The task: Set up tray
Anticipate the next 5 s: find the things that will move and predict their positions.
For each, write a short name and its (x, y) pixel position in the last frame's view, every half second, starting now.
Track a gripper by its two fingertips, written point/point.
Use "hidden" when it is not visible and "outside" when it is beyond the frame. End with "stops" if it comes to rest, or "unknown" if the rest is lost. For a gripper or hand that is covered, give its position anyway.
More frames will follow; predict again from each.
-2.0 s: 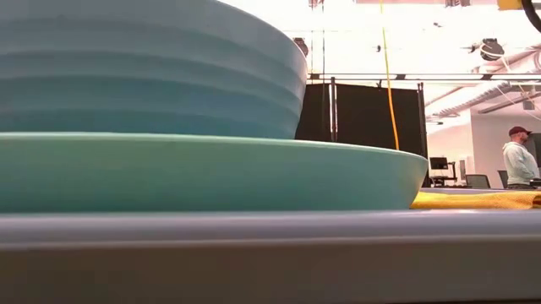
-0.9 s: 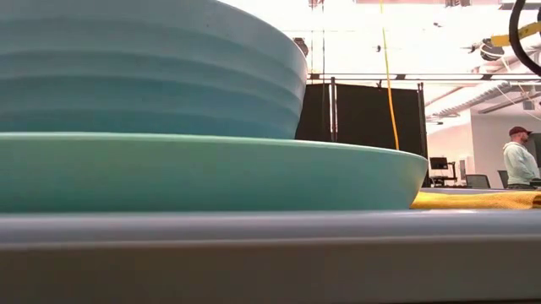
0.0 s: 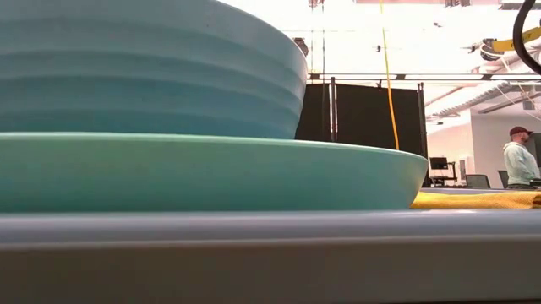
fork with orange handle: hidden hidden (512, 128) (471, 131) (454, 165) (435, 175) hidden hidden hidden hidden hidden
robot's right gripper: outside outside (518, 126)/(518, 126) (419, 125)/(419, 125) (396, 152)/(396, 152) (399, 168)/(400, 169) (395, 166)/(404, 175) (475, 71)/(483, 84) outside outside outside

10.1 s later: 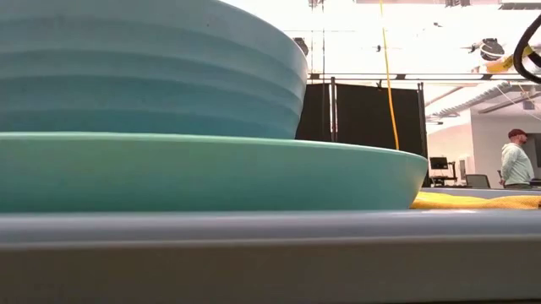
robot's right gripper: outside outside outside outside (514, 198)/(514, 198) (481, 189)/(481, 189) (507, 178)/(507, 178) outside outside outside (439, 149)/(439, 149)

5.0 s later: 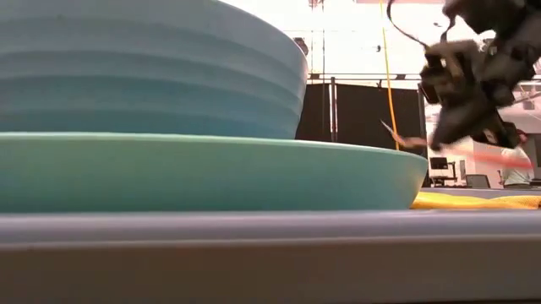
spoon with orange handle: (456, 150) (467, 120) (470, 169) (482, 196) (473, 191) (456, 186) (457, 186) (473, 191) (475, 197) hidden hidden
robot's right gripper: (439, 149)/(439, 149) (429, 119)/(429, 119) (435, 158)/(435, 158) (467, 190)/(467, 190) (454, 188)/(454, 188) (435, 181)/(435, 181) (424, 180)/(424, 180) (454, 188)/(454, 188) (454, 194)/(454, 194) (447, 196)/(461, 205) (494, 138)/(511, 152)

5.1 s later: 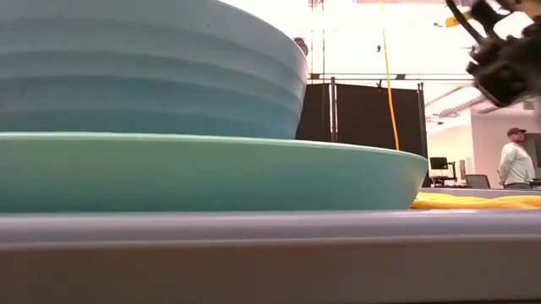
robot's right gripper: (538, 123)/outside outside outside outside outside outside outside outside outside outside outside

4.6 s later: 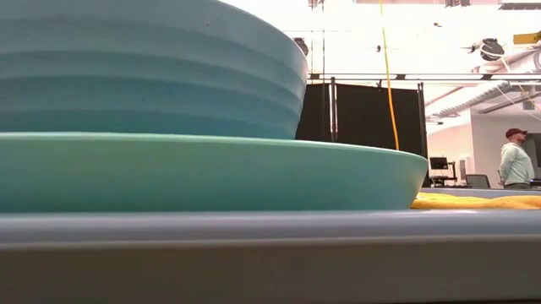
light blue ribbed bowl: (145, 72) (145, 72) (145, 72) (145, 72) (134, 71) stops
mint green plate: (205, 174) (205, 174) (205, 174) (205, 174) (194, 173) stops
yellow cloth napkin: (477, 201) (477, 201) (477, 201) (477, 201) (466, 201) stops
robot's right gripper: outside outside (492, 148)/(492, 148) outside (520, 186)/(536, 192) (492, 154)/(507, 164) (521, 192)/(534, 195) outside (534, 221)/(539, 220) (469, 184)/(474, 185) (432, 107)/(436, 116)

